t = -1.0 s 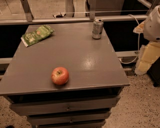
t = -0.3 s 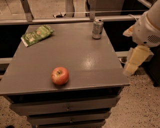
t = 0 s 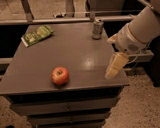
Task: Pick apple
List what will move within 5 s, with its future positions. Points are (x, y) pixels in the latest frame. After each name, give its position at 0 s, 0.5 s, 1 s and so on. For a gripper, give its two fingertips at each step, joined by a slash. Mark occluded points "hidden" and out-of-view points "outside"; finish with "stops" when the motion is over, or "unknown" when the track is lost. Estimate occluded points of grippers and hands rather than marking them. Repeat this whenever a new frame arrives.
red apple: (60, 76) (60, 76) (60, 76) (60, 76) (60, 76) (57, 74) (48, 69) (41, 58) (47, 43) (59, 39) (72, 37)
robot gripper: (108, 78)/(108, 41) (93, 81)/(95, 46) (82, 84)/(85, 50) (73, 88)/(77, 54) (64, 91)/(70, 57) (64, 81)/(68, 65) (71, 66)/(71, 64) (77, 60)/(77, 58) (81, 63)/(82, 58) (81, 72)/(86, 48) (83, 76)/(90, 42)

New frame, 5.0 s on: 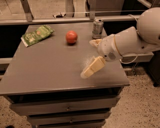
red apple: (72, 37) (83, 36) (90, 36) (90, 38) (93, 40) (92, 40) (91, 40) (91, 40) (90, 40) (91, 40) (89, 40)
robot gripper: (83, 76)/(90, 42) (85, 73)/(93, 42) (90, 67)/(98, 40) (90, 64)/(100, 38) (88, 60)/(100, 37) (88, 56)/(100, 35) (87, 53)/(100, 34) (86, 50)/(100, 32) (83, 49)/(98, 32) (83, 48)/(95, 33) (84, 44)/(90, 35)

